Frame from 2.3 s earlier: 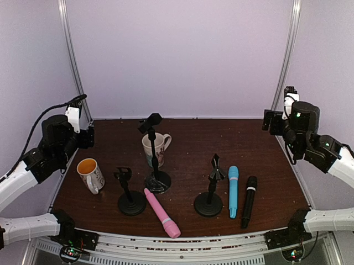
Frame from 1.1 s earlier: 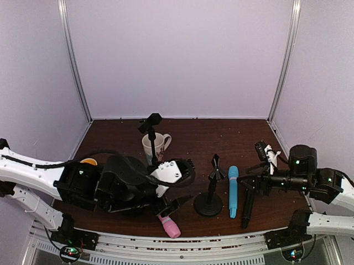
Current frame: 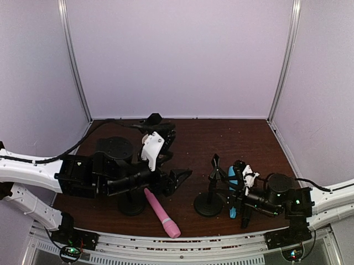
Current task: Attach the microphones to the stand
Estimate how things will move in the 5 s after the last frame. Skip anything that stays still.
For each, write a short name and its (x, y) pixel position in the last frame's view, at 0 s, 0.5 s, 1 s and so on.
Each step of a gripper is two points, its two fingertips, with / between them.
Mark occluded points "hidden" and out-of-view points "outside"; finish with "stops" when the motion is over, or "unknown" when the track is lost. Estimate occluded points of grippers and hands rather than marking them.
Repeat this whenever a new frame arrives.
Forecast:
black microphone stand with clip: (210, 192) (210, 192) (210, 190) (216, 172) (219, 167) (220, 171) (220, 174) (220, 176) (219, 176) (216, 180) (210, 181)
robot's left gripper: (173, 154)/(190, 171) (167, 156)/(184, 172) (168, 158)/(185, 174) (177, 171)/(192, 190) (201, 176)/(213, 195) (216, 179)/(224, 190) (217, 178)/(220, 181) (215, 186)/(217, 189) (214, 186)/(217, 189) (212, 188)/(214, 191) (208, 193)/(208, 197)
robot's right gripper: (214, 190)/(221, 180) (210, 185)/(219, 177) (211, 178)/(215, 175) (222, 156)/(225, 153) (223, 153)/(226, 150) (223, 154)/(225, 151) (227, 154)/(230, 150) (224, 169)/(231, 161) (219, 172)/(224, 166) (217, 175)/(218, 172) (216, 179)/(218, 167)

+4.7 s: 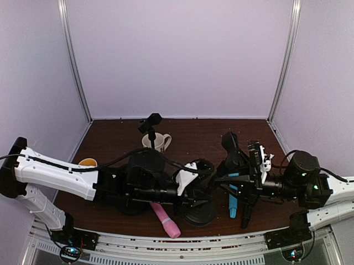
black microphone stand with clip: (214, 182) (207, 180) (206, 170) (206, 171) (205, 174) (205, 179) (207, 175) (209, 171) (207, 170) (206, 168) (205, 165)
robot's left gripper: (212, 193)/(213, 197) (207, 190)/(208, 194) (204, 179)/(206, 182) (205, 180)/(207, 183) (203, 178)/(205, 182) (204, 184)/(207, 187) (205, 186)/(207, 189) (205, 188)/(208, 191) (204, 189)/(207, 191) (204, 195)/(207, 197) (207, 184)/(209, 185)
robot's right gripper: (216, 180)/(216, 175) (226, 170)/(231, 158) (216, 181)/(219, 166) (205, 171)/(212, 161) (215, 168)/(223, 161) (211, 172)/(216, 163) (211, 162)/(213, 160) (220, 137)/(223, 136) (218, 138)/(222, 137) (223, 140)/(235, 138) (217, 166)/(229, 163)

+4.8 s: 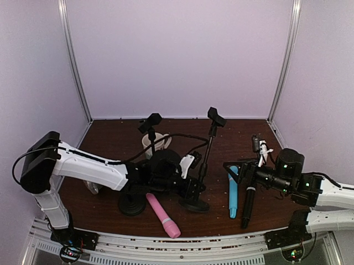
black microphone stand with clip: (204, 165) (209, 164) (212, 163) (212, 165) (213, 168) (210, 166) (209, 167) (210, 167) (211, 164) (212, 169) (214, 177)
robot's left gripper: (202, 187)/(204, 188) (209, 184)/(211, 185) (212, 186)/(214, 187) (209, 188)/(211, 189) (209, 190)/(211, 191) (208, 189)/(210, 191) (207, 193)/(208, 195) (209, 196)/(210, 198) (206, 190)/(208, 192) (203, 185)/(205, 187) (211, 201)/(212, 204)
robot's right gripper: (224, 164)/(236, 161) (204, 168)/(212, 166) (213, 169)/(216, 168) (218, 173)/(226, 171) (203, 174)/(209, 171) (218, 181)/(219, 178) (219, 176)/(223, 173) (212, 177)/(213, 173) (209, 174)/(211, 172) (214, 172)/(222, 169) (215, 185)/(217, 179)

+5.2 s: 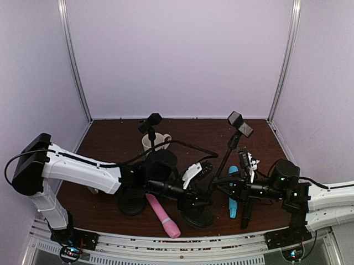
black microphone stand with clip: (216, 175) (212, 166) (215, 172) (217, 174) (216, 173) (214, 167) (212, 169) (204, 171) (203, 170) (202, 173) (202, 173)
robot's left gripper: (211, 200)/(212, 202) (203, 185)/(206, 187) (206, 196)/(208, 199) (212, 200)/(213, 202) (210, 195)/(212, 198) (205, 182)/(213, 190) (190, 175)/(204, 190) (181, 176)/(194, 190) (179, 176)/(192, 190) (171, 173)/(184, 190) (162, 174)/(177, 192)
robot's right gripper: (213, 183)/(213, 181) (208, 171)/(212, 171) (220, 186)/(223, 180) (214, 189)/(215, 184) (211, 184)/(212, 181) (210, 176)/(213, 174) (206, 179)/(210, 175) (201, 178)/(205, 174) (198, 178)/(205, 172) (203, 185)/(214, 175) (177, 233)/(188, 214)

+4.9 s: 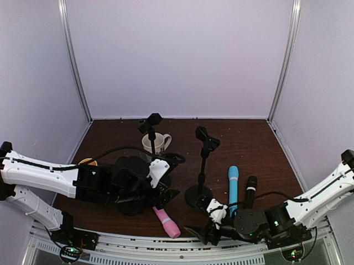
pink microphone: (163, 215) (163, 215) (163, 215) (162, 215) (167, 214) (184, 205) (193, 211) (199, 223) (208, 221) (217, 197) (216, 191)
robot's left gripper: (163, 173)/(178, 192) (155, 171)/(170, 190) (153, 171)/(168, 190) (153, 171)/(168, 190) (152, 171)/(167, 189) (161, 184)/(168, 206) (173, 199)/(173, 222) (180, 208)/(178, 225) (183, 216)/(182, 225) (192, 201)/(194, 211) (194, 202)/(196, 213)
robot's right gripper: (185, 226)/(196, 210) (162, 241)/(176, 218) (162, 239)/(175, 221) (165, 234)/(177, 220) (173, 232)/(182, 223) (194, 224)/(202, 214) (217, 232)/(221, 219) (222, 239)/(224, 225) (225, 241)/(228, 217) (228, 210)/(235, 182) (216, 190)/(220, 178)

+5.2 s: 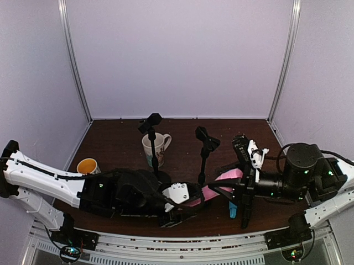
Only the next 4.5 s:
pink microphone: (215, 189) (205, 186) (198, 184) (193, 180) (178, 166) (174, 162) (173, 162) (173, 163) (171, 164) (166, 157)
robot's left gripper: (191, 196)/(195, 214) (175, 195)/(179, 211) (176, 198)/(179, 208) (173, 196)/(176, 206) (163, 188)/(167, 197) (161, 186)/(165, 195) (161, 187)/(164, 195) (160, 187)/(164, 195) (159, 187)/(163, 196) (154, 181)/(158, 189)
robot's right gripper: (210, 184)/(215, 172) (198, 175)/(204, 161) (188, 181)/(194, 167) (193, 169)/(205, 147) (206, 144)/(225, 129) (200, 150)/(217, 137) (201, 149)/(220, 136) (203, 147)/(221, 134) (203, 148)/(214, 139) (204, 155)/(210, 147)

